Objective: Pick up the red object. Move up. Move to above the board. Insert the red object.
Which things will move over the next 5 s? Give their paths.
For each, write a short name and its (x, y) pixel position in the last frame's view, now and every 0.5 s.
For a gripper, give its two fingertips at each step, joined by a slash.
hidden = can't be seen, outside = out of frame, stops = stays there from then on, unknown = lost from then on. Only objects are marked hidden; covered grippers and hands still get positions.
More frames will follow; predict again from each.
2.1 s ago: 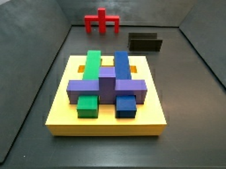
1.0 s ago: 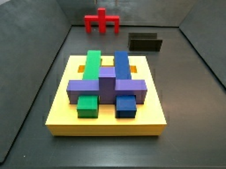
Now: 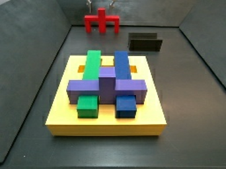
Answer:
red three-pronged block: (102, 21) (100, 20) (99, 20) (100, 19) (99, 11) (99, 1) hidden hidden hidden hidden hidden
robot gripper: (90, 13)/(111, 13) (95, 13)/(105, 13) (95, 13)/(104, 14) (95, 13)/(104, 13) outside outside outside outside outside outside outside

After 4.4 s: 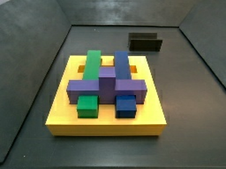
red three-pronged block: hidden hidden (102, 22) (102, 34) (101, 40) (105, 38) (106, 43) (106, 47) (105, 50) stops
robot gripper: outside outside (92, 10)/(111, 10) (93, 23)/(111, 23) (92, 31)/(109, 31) (96, 29)/(113, 29) (96, 34)/(113, 34) (97, 39)/(113, 39) (96, 42)/(112, 42) stops

